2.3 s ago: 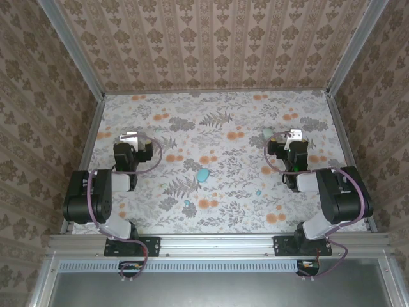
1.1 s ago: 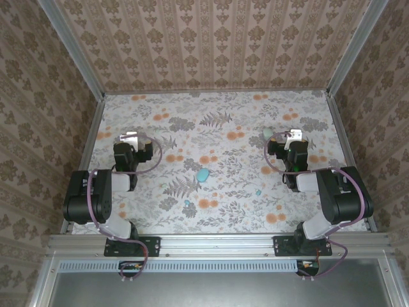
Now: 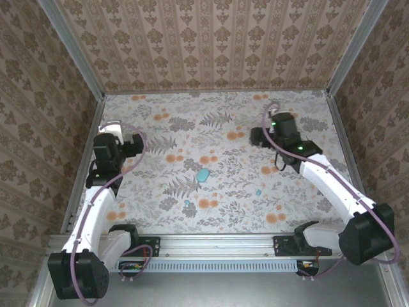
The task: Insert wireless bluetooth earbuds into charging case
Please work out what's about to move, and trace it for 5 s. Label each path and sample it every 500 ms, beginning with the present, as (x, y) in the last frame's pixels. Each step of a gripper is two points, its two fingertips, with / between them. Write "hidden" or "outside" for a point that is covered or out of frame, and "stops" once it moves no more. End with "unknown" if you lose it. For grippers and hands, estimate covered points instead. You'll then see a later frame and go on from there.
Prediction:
blue earbud charging case: (203, 175) (203, 175) (203, 175) (203, 175) (204, 175) (207, 177) (209, 175) (207, 161) (204, 157) (203, 150) (202, 143)
robot's left gripper: (111, 138)/(136, 133) (120, 158)/(144, 153) (125, 162)/(147, 155) (131, 160)/(151, 152) (139, 157)/(154, 151) (165, 158)/(177, 158) (166, 154)/(178, 161) (187, 155)/(196, 153) (201, 154)/(207, 150) (206, 153)/(208, 151) (198, 136)/(199, 132)
robot's right gripper: (256, 131)/(277, 131) (214, 178)/(235, 174) (193, 179)/(212, 176) (196, 177)/(212, 177) (199, 178)/(208, 176) (209, 190)/(215, 183) (210, 184)/(214, 177) (206, 168)/(210, 162) (204, 164)/(208, 157) (202, 161)/(208, 152) (210, 152)/(221, 141)

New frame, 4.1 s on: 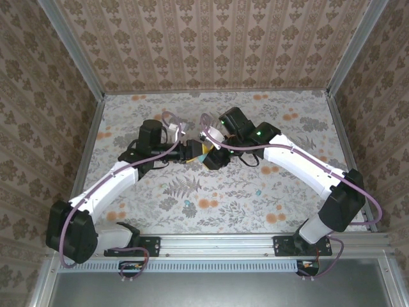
blue earbud charging case: (204, 156) (203, 149) (201, 142) (200, 134) (198, 134) (200, 136) (204, 143) (204, 147) (205, 150) stops
robot's left gripper: (202, 154)/(208, 150) (205, 152)/(207, 150) (197, 134)/(198, 130) (198, 131)/(199, 128) (198, 132)/(199, 128) (176, 130)/(182, 127) (172, 135)/(182, 152) (187, 141)/(192, 160) (193, 142)/(195, 158) (200, 146)/(201, 160) (204, 147)/(204, 161)
robot's right gripper: (203, 163)/(207, 156) (202, 161)/(210, 149) (207, 149)/(218, 138) (193, 141)/(202, 132) (194, 139)/(198, 133) (201, 140)/(204, 134) (204, 150)/(206, 144) (204, 154)/(205, 147) (207, 158)/(206, 150) stops

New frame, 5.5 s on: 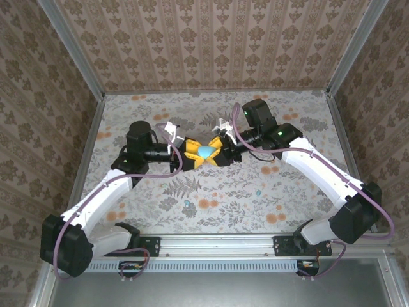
blue earbud charging case: (206, 152) (208, 152) (206, 151) (205, 150) (204, 148) (204, 147) (191, 147) (178, 147) (167, 146) (161, 142) (157, 140)
robot's left gripper: (205, 150)/(205, 158) (205, 151)/(205, 157) (202, 150)/(202, 156) (202, 150)/(202, 156) (200, 148)/(201, 153) (200, 151)/(201, 156) (194, 149)/(195, 154) (174, 147)/(176, 151) (165, 153)/(168, 156) (158, 146)/(161, 150) (153, 146)/(158, 149)
robot's right gripper: (207, 159)/(206, 152) (208, 162)/(207, 149) (212, 158)/(213, 144) (210, 156)/(210, 142) (208, 151)/(211, 138) (210, 138)/(217, 125) (216, 136)/(224, 123) (219, 155)/(230, 154) (197, 190)/(205, 189) (186, 198)/(193, 196) (185, 201)/(193, 198)

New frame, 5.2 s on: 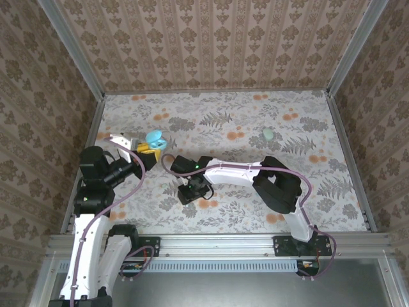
blue earbud charging case: (156, 140) (158, 140) (160, 140) (168, 140) (195, 142) (202, 145) (202, 147) (202, 147) hidden hidden hidden
robot's left gripper: (153, 146)/(157, 149) (152, 147)/(157, 150) (152, 147)/(157, 150) (166, 147)/(169, 150) (193, 145)/(195, 150) (199, 148)/(201, 153) (198, 150)/(201, 155) stops
robot's right gripper: (184, 202)/(191, 198) (183, 204)/(190, 201) (191, 200)/(194, 198) (214, 170)/(217, 169) (219, 149)/(223, 148) (208, 144)/(211, 144) (202, 145)/(205, 144) (199, 148)/(203, 147) (196, 149)/(201, 148) stops

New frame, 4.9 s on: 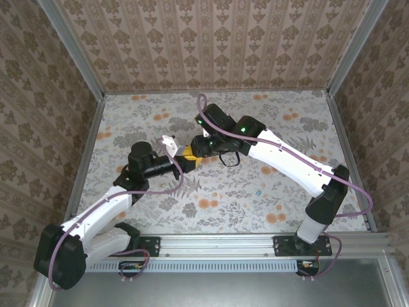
robot's right gripper: (194, 150)/(202, 148) (193, 150)/(201, 149) (192, 151)/(201, 149) (191, 149)/(200, 148) (210, 137)/(218, 136) (246, 166)/(254, 168) (253, 186)/(258, 187) (263, 192)/(265, 193) (260, 186)/(262, 186) (263, 192)/(265, 193) (257, 196)/(259, 197)

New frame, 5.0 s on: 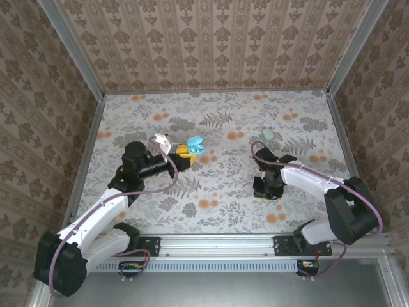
small blue earbud: hidden (257, 193) (257, 193) hidden hidden hidden hidden (245, 182) stops
robot's right gripper: (258, 196)/(259, 197) (249, 180)/(254, 180) (250, 186)/(255, 181) (252, 194)/(256, 188) (253, 195)/(257, 190) (254, 195)/(256, 192) (255, 187)/(256, 185) (240, 180)/(243, 179) (237, 176)/(244, 175) (240, 179)/(248, 178) (241, 183)/(247, 181)

